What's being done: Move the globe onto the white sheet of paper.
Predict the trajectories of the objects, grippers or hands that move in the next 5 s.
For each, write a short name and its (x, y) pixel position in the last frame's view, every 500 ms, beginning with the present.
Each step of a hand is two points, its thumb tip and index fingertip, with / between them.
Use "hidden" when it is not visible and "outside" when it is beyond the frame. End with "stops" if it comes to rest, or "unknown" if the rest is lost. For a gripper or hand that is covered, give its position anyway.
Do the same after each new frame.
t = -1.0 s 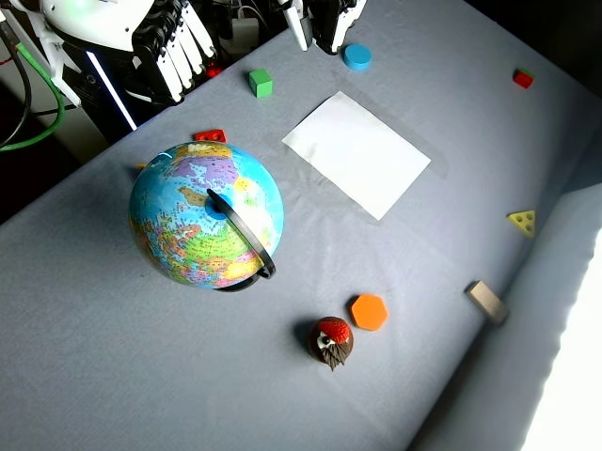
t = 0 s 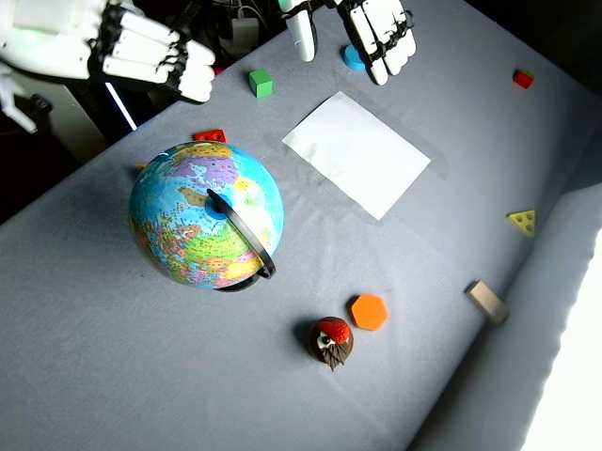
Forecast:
colorful globe on black stand: (207, 216) (207, 216) (207, 216) (207, 216) (207, 216) (213, 214) (248, 199) (299, 172) (345, 137) (373, 115) (381, 107)
left white robot hand: (158, 45)/(213, 57) (133, 39)/(164, 59) (50, 120)/(135, 150) (53, 182)/(140, 206) (90, 228)/(163, 249) (123, 230)/(194, 247) (153, 218)/(227, 232) (196, 196)/(271, 211) (249, 169)/(313, 183) (283, 147)/(338, 161) (293, 136)/(345, 153)
right white robot hand: (308, 60)/(381, 83) (285, 63)/(358, 86) (274, 69)/(345, 90) (268, 72)/(334, 99) (272, 78)/(331, 110) (274, 92)/(327, 127) (273, 99)/(323, 134) (271, 102)/(321, 133) (264, 101)/(315, 128) (263, 99)/(317, 134) (268, 99)/(323, 139)

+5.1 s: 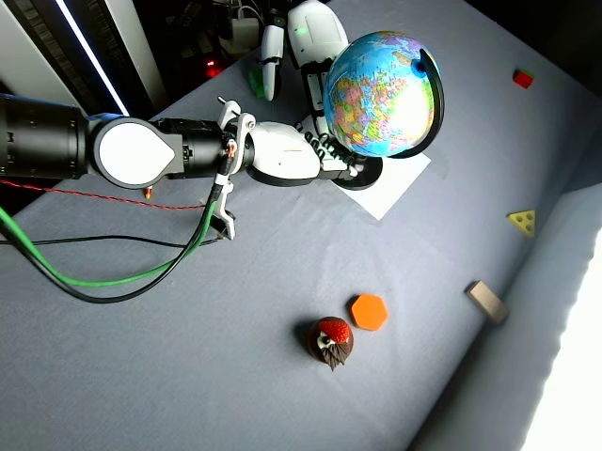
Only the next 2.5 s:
left white robot hand: (294, 134)/(346, 151) (258, 144)/(318, 175) (229, 139)/(282, 189) (200, 135)/(245, 204) (202, 131)/(234, 196) (184, 140)/(211, 185)
right white robot hand: (269, 100)/(325, 139) (272, 97)/(325, 132) (241, 90)/(302, 128) (211, 82)/(279, 125) (192, 77)/(253, 117) (206, 67)/(245, 85)

